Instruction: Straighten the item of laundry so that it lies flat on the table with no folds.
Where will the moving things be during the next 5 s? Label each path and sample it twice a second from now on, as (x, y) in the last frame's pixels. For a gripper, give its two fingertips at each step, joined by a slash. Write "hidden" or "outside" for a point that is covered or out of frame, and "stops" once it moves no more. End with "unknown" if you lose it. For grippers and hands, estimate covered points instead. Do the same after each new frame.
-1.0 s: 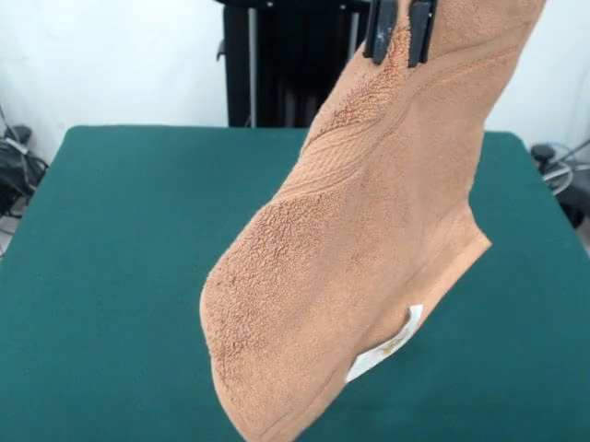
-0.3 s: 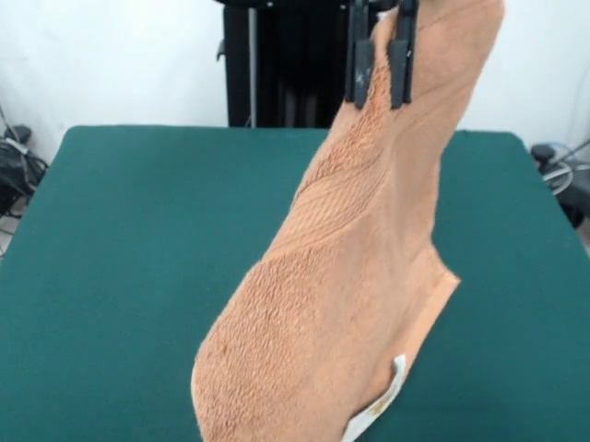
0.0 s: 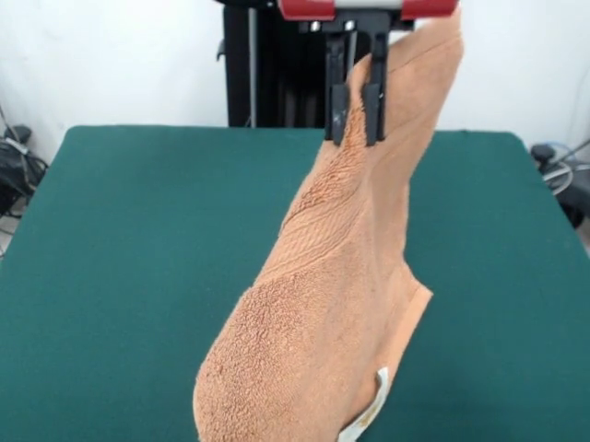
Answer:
orange towel: (325, 270) (326, 280) (323, 296) (319, 289) (293, 243) (280, 195) (315, 191) (432, 183) (534, 166) (485, 214) (455, 283)
gripper: (366, 138)/(364, 138) (340, 159)/(338, 159) (321, 176)/(319, 176) (315, 176)/(314, 176) (295, 107)/(293, 107) (304, 22)/(302, 22) (321, 19)/(320, 19) (471, 18)/(470, 18) (579, 3)/(578, 3) (527, 42)/(525, 42) (405, 154)/(403, 154)

